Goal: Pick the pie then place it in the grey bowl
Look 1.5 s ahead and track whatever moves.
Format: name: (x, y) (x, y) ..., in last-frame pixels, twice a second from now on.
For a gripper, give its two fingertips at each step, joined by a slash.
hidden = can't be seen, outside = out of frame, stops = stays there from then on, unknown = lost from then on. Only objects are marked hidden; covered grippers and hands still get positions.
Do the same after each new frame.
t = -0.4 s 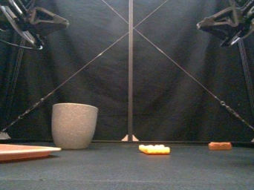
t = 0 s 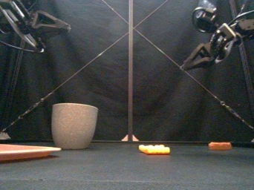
left gripper: (71, 27)/(69, 30) (72, 35)/(70, 37) (73, 40)/(71, 42) (73, 43)/(72, 45)
right gripper: (181, 67)/(182, 69) (195, 85)/(197, 87) (204, 102)/(212, 103) (209, 114)/(223, 115)

